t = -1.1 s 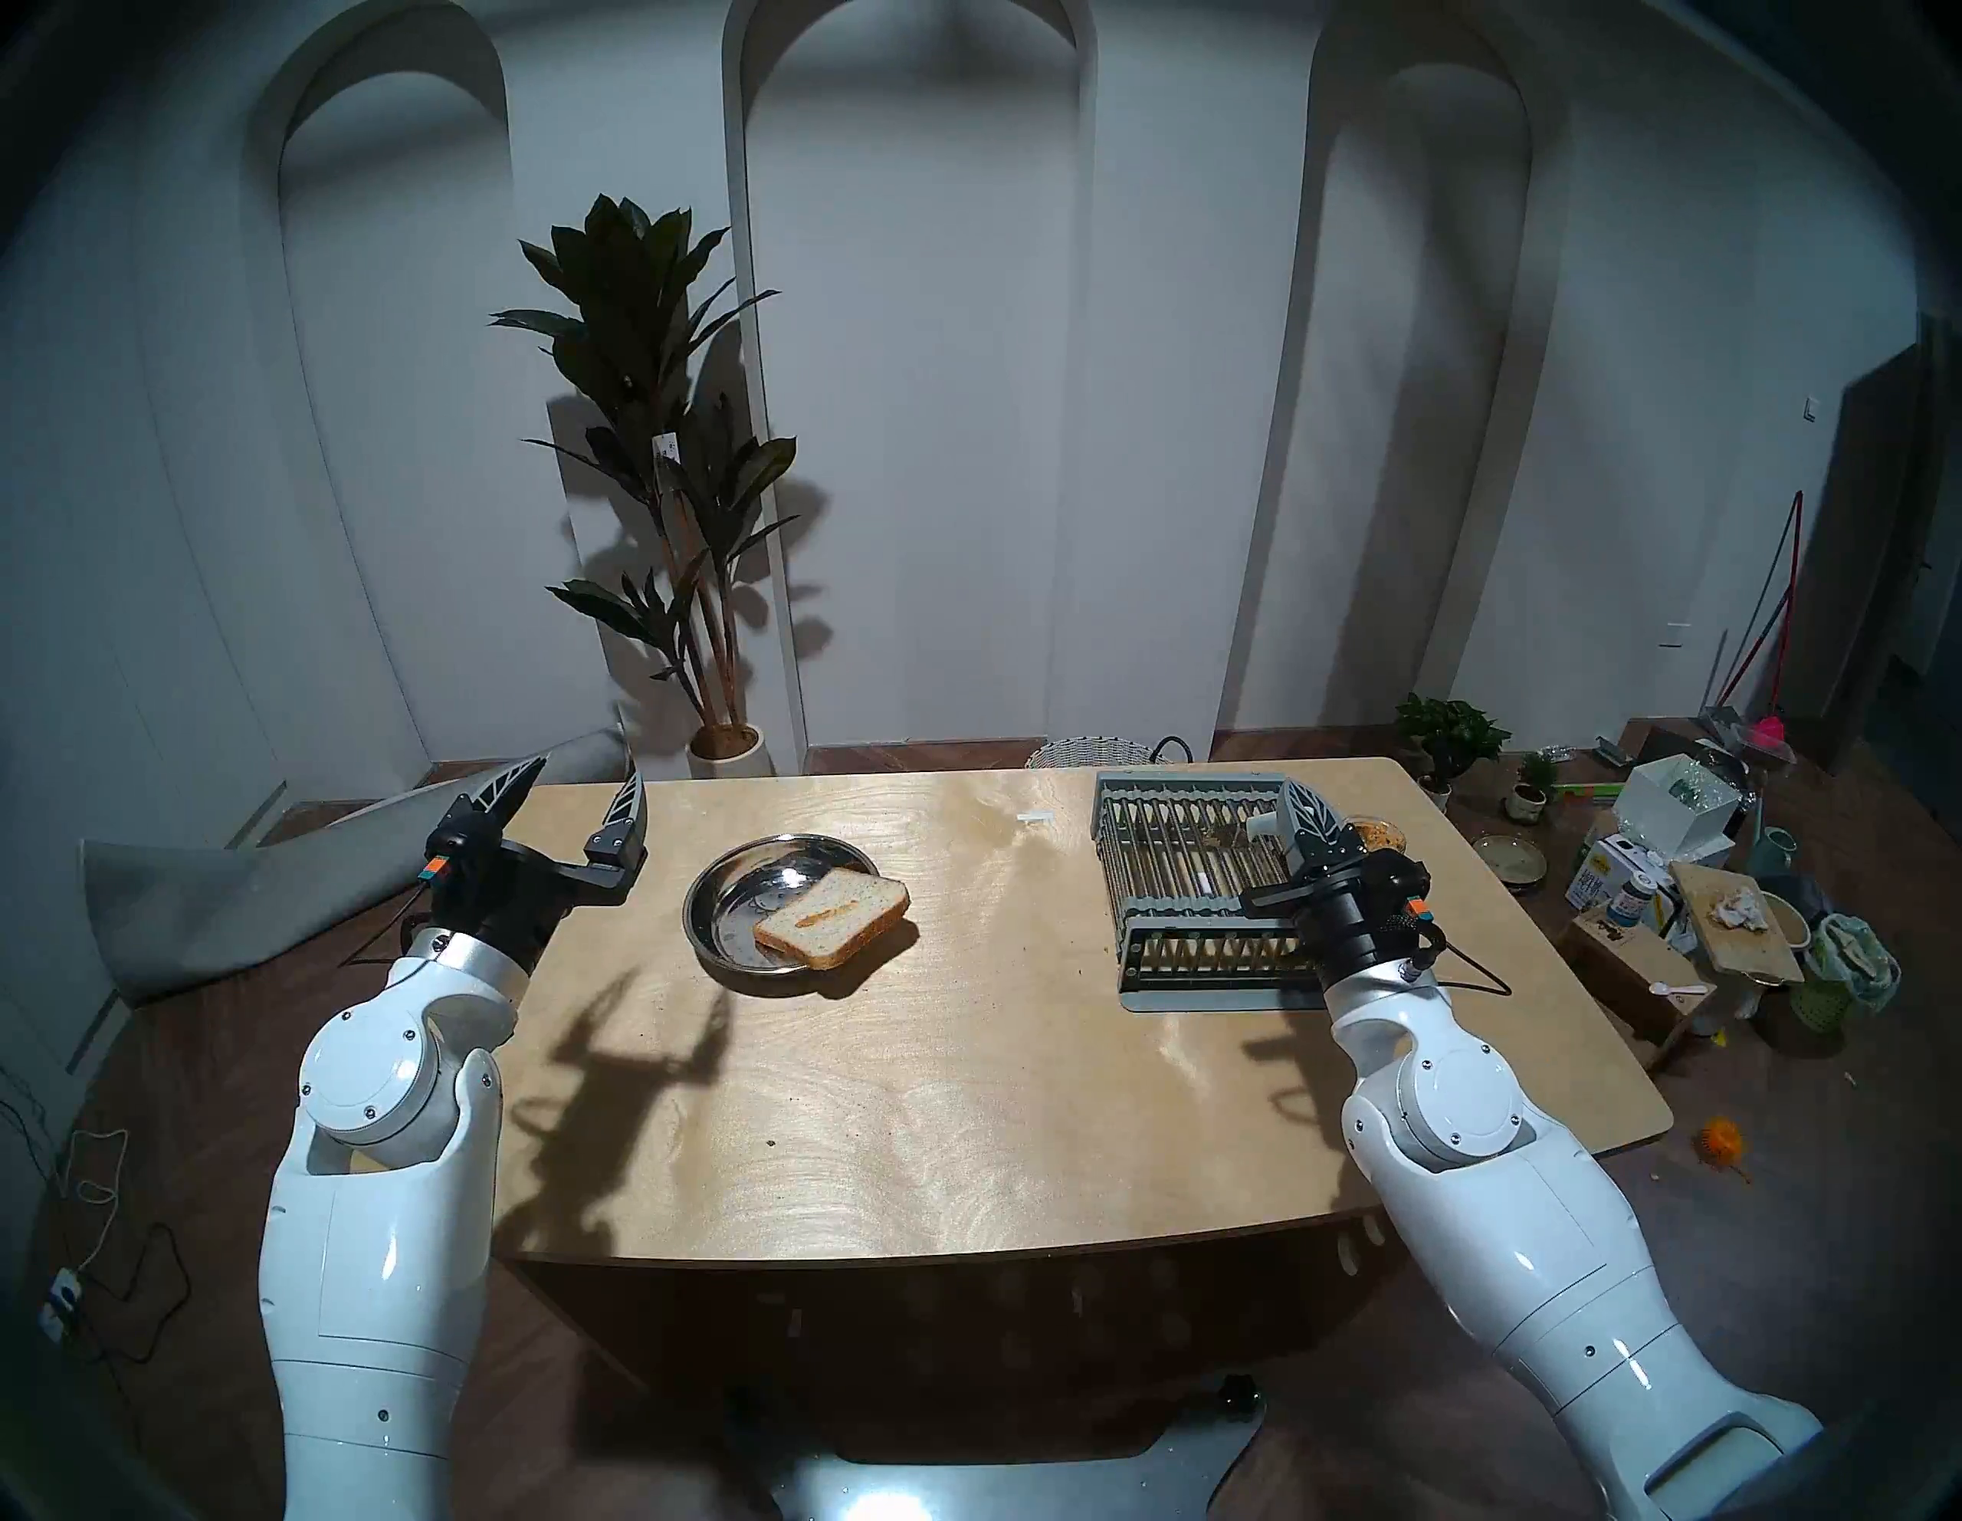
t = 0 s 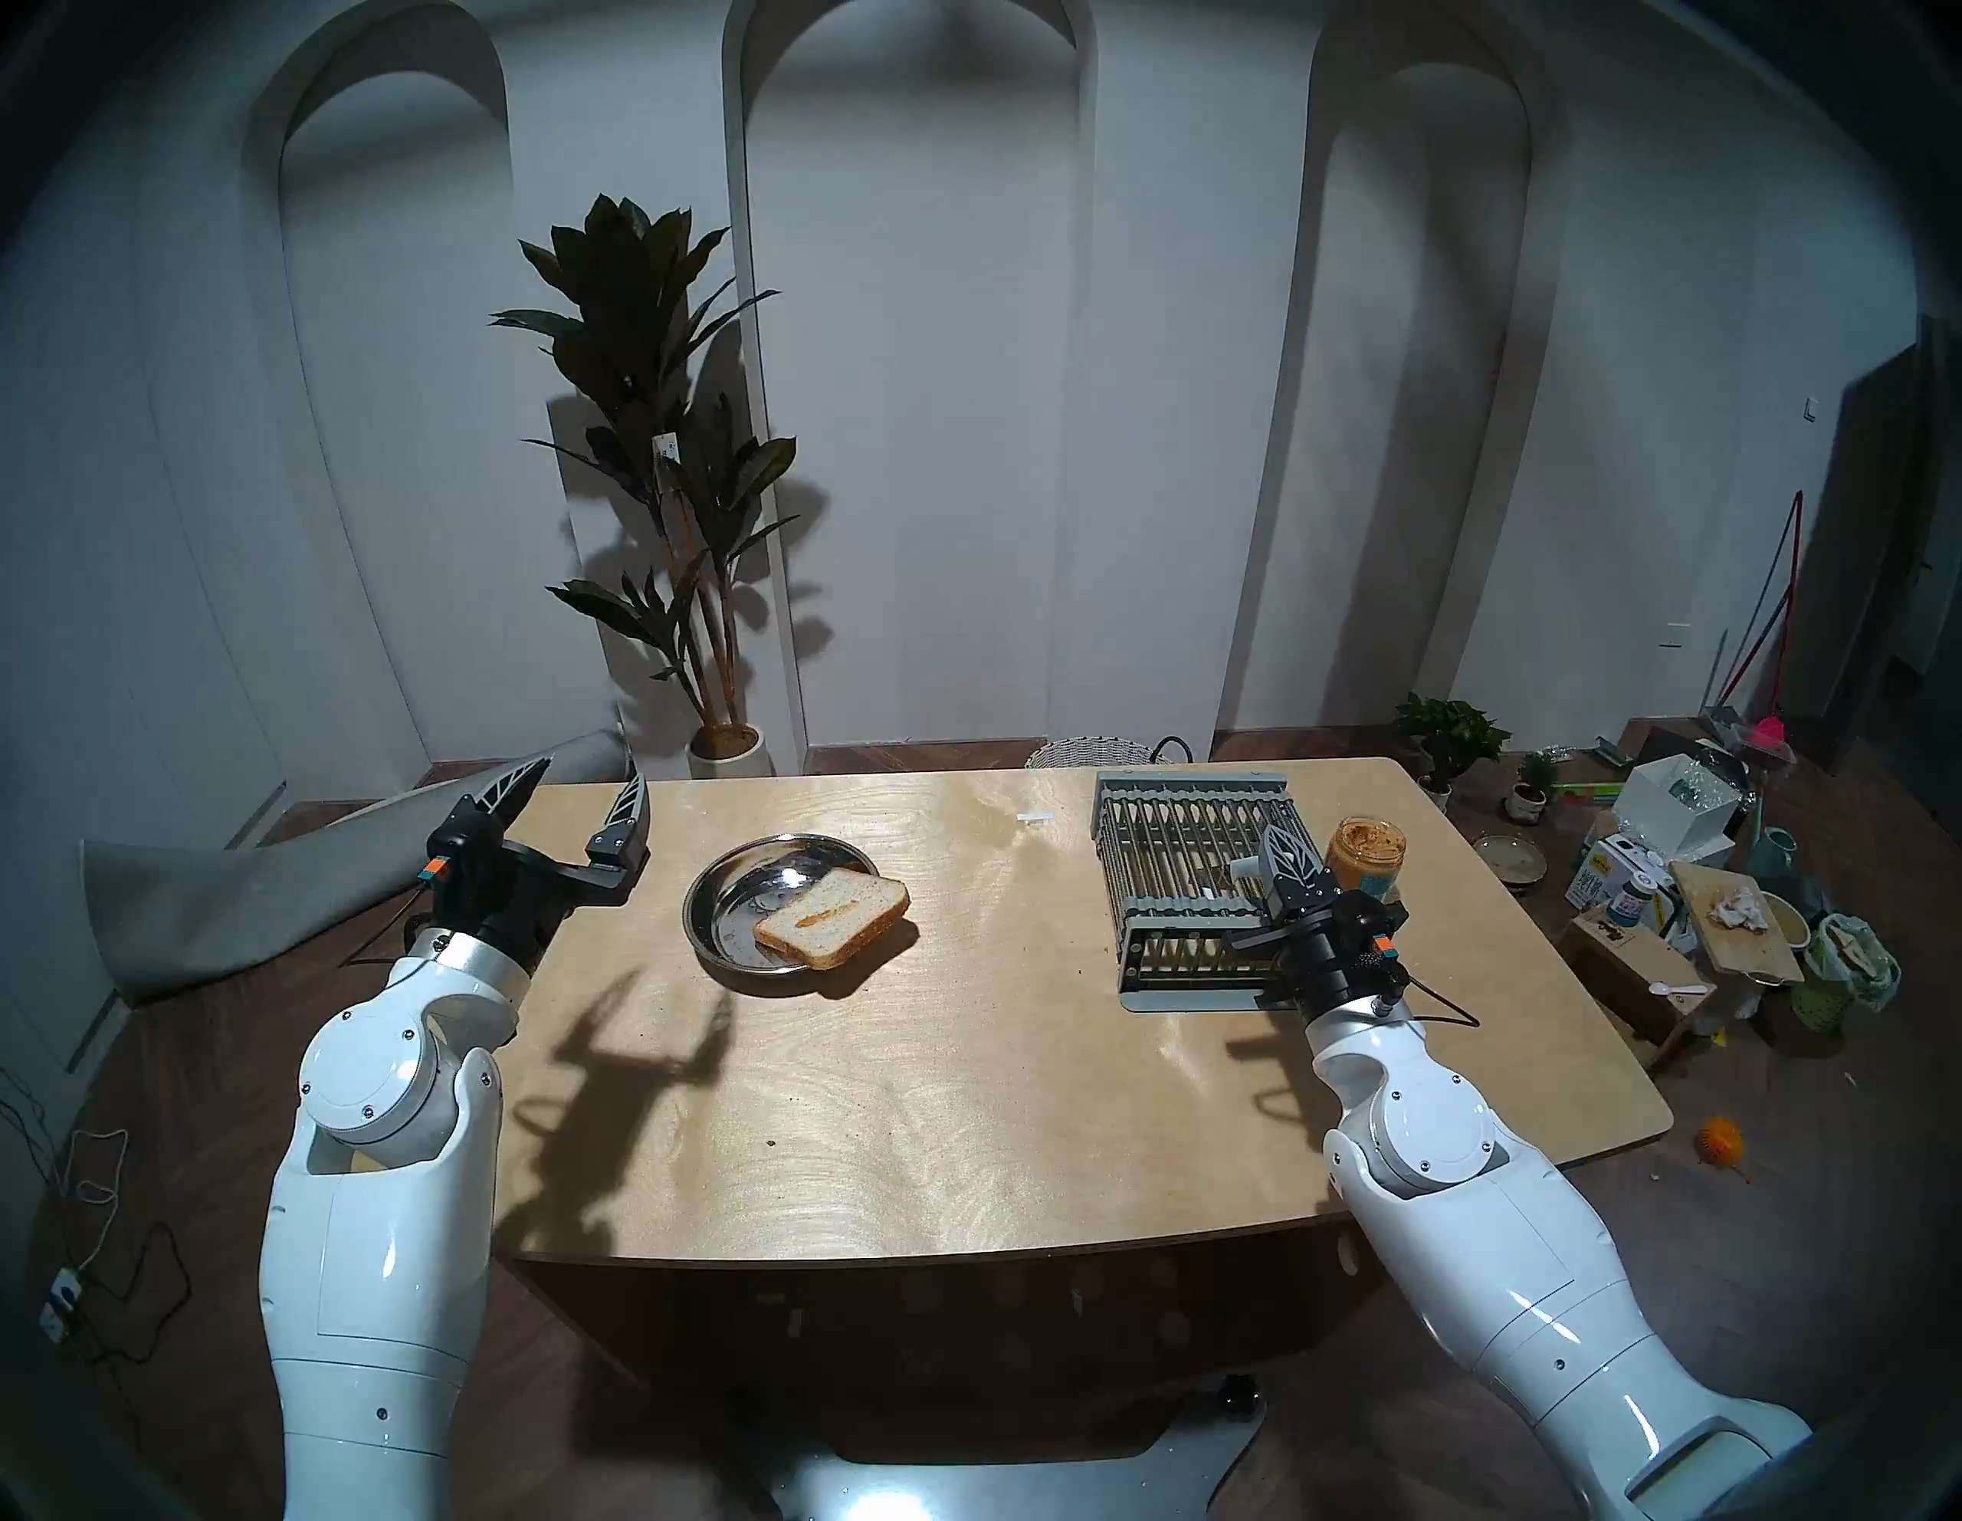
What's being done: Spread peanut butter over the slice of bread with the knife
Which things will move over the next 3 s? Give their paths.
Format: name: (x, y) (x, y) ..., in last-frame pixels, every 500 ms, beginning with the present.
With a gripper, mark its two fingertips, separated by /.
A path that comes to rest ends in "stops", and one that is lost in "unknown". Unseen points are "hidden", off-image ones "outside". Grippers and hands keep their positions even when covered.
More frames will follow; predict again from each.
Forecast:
robot's left gripper: (536, 765)/(629, 777) (532, 765)/(625, 775) (530, 764)/(622, 772) (526, 761)/(619, 769) (552, 752)/(646, 770) (589, 746)/(680, 769) (553, 741)/(644, 745)
robot's right gripper: (1257, 825)/(1254, 825) (1248, 843)/(1245, 843) (1256, 843)/(1248, 845) (1295, 814)/(1214, 828) (1377, 648)/(1287, 657) (1343, 699)/(1263, 698) (1305, 713)/(1230, 709)

